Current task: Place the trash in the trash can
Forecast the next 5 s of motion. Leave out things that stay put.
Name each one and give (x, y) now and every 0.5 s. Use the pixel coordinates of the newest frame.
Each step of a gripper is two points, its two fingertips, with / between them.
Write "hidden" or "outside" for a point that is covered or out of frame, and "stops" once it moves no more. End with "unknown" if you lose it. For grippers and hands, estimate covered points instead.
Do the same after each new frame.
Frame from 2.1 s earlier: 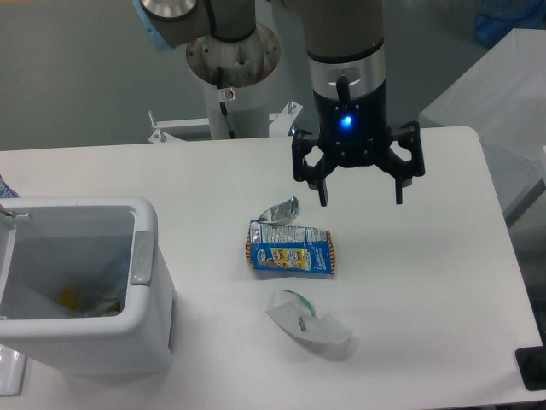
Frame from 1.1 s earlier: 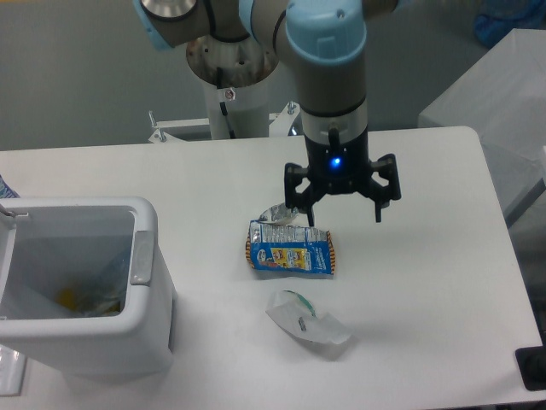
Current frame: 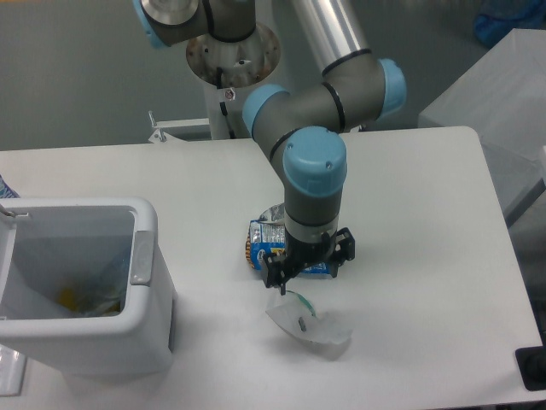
white plastic wrapper: (308, 321) (308, 321) (308, 321) (308, 321) (308, 333) (296, 335) (260, 329) (206, 316) (90, 278) (61, 276) (95, 303)
gripper: (331, 274)/(283, 290) (328, 290)/(283, 309) (325, 298)/(283, 317) (314, 308)/(293, 318) (302, 313)/(298, 315) (296, 315)/(295, 315) (287, 310)/(285, 310) (224, 279)/(221, 279) (104, 238)/(101, 237) (62, 235)/(53, 232) (112, 242)/(55, 231)

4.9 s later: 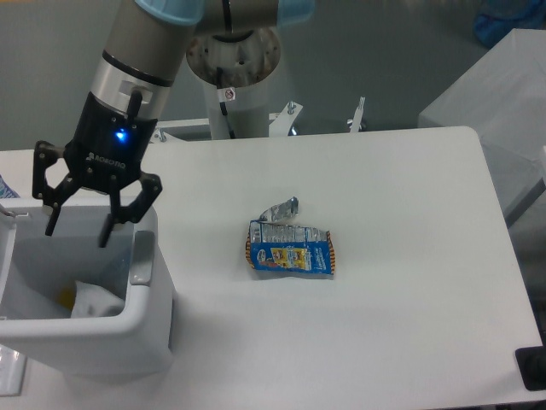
blue foil snack wrapper: (290, 246) (290, 246) (290, 246) (290, 246) (290, 246) (290, 246) (290, 246) (290, 246) (293, 246) (298, 245) (310, 254)
gripper: (102, 242)/(48, 230) (184, 215)/(125, 209) (285, 206)/(236, 204) (312, 215)/(263, 223) (315, 238)/(275, 258) (301, 257)/(262, 278) (291, 264)/(253, 286) (279, 257)/(242, 279) (278, 255)/(245, 274) (276, 254)/(253, 267) (271, 255)/(271, 255)

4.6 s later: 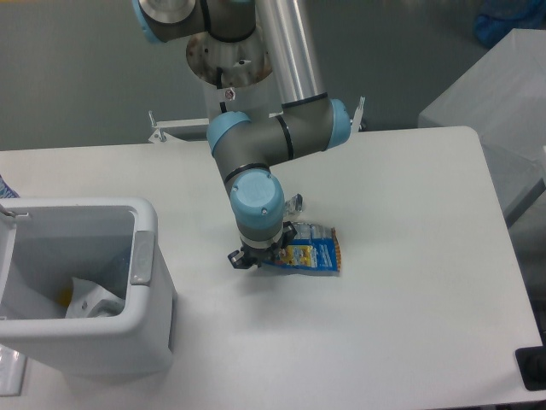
blue foil snack wrapper: (299, 245) (313, 257) (325, 271) (316, 283) (263, 260) (145, 233) (61, 227) (56, 239) (70, 255) (79, 278) (83, 284)
gripper: (274, 255)/(256, 265) (272, 253)/(272, 253) (298, 248)/(298, 248) (290, 258)/(290, 258) (233, 221)/(233, 221) (108, 162)/(108, 162) (21, 161)/(21, 161) (34, 180)/(34, 180) (55, 208)/(55, 208) (58, 242)/(55, 242) (86, 265)/(83, 265)

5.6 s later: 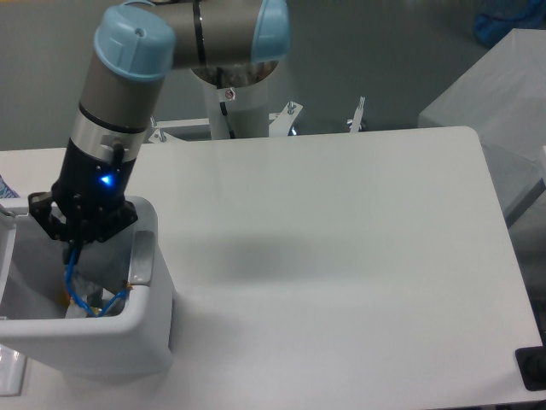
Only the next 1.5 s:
blue foil snack wrapper: (88, 291) (59, 307) (53, 311) (53, 311)
gripper: (75, 260)/(66, 260) (107, 245)/(32, 238) (201, 269)/(123, 256) (323, 261)/(249, 258)

